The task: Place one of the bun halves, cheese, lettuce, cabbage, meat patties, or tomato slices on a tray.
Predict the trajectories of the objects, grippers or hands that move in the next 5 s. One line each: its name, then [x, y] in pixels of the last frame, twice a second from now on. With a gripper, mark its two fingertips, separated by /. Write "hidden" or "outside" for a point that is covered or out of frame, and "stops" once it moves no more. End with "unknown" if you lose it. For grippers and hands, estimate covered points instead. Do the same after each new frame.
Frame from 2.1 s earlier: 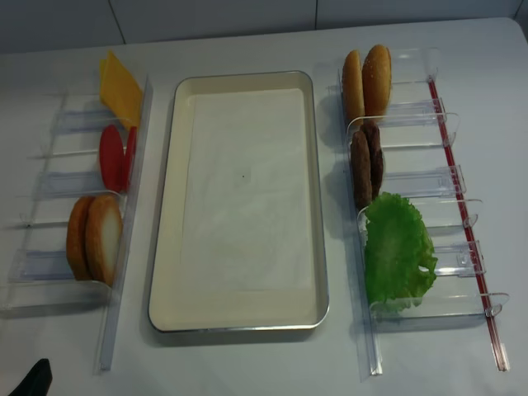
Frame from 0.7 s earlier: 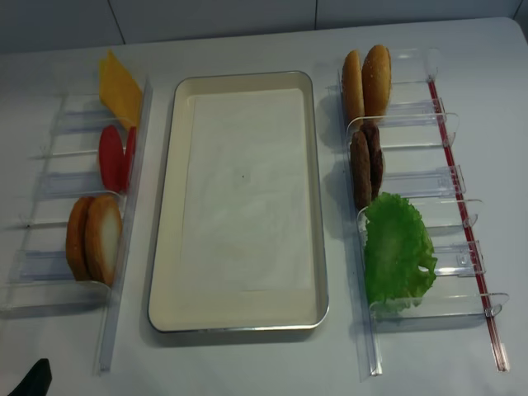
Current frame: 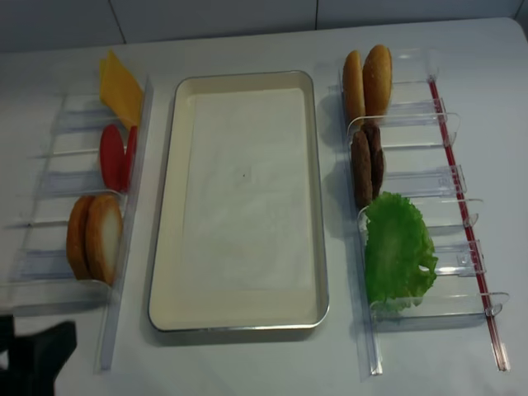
bun half with pale cut face: [103, 239] [103, 239] [103, 239] [103, 239] [102, 240] [102, 240] [103, 239] [99, 238] [108, 219] [167, 210] [215, 209]
brown bun half: [82, 238] [82, 238] [82, 238] [82, 238] [79, 239] [78, 240] [81, 239] [80, 238] [96, 239] stops
black gripper: [73, 325]/[12, 318] [103, 263]/[75, 248] [122, 226]/[97, 206] [129, 215]/[104, 198] [125, 219]/[96, 213] [120, 217]/[91, 221] [116, 210]/[92, 221] [112, 207]/[89, 219] [105, 195]/[89, 213] [158, 193]/[143, 203] [202, 196]/[187, 198]

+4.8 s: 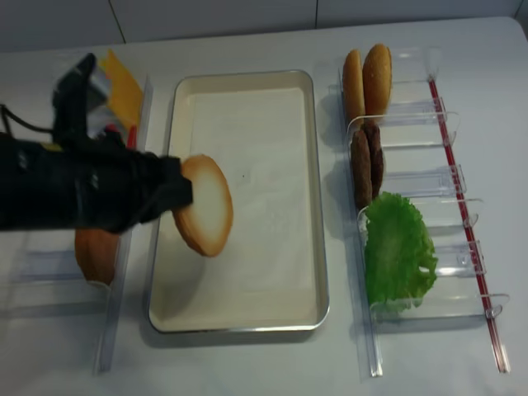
bun half with pale cut face: [203, 205] [233, 214] [247, 220] [250, 225] [246, 234] stops
black gripper: [191, 192]/[175, 196] [220, 201]/[206, 202] [234, 209]/[222, 206] [235, 217]/[223, 210] [238, 229]/[221, 216] [180, 192]/[159, 184] [124, 162]/[102, 147] [78, 224]/[20, 204] [40, 290]/[0, 279] [49, 349]/[0, 331] [53, 369]/[1, 348]

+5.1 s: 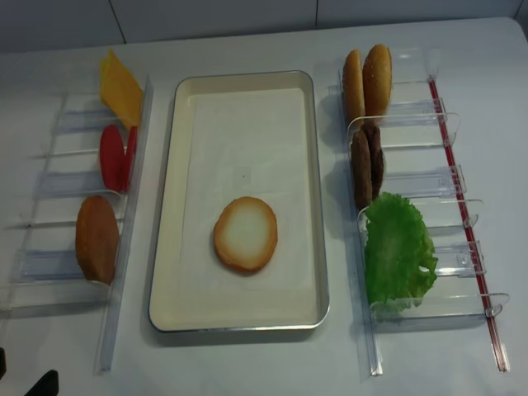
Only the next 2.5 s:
black gripper: [54, 371]/[2, 350] [53, 370]/[3, 350] [33, 355]/[26, 355] stops

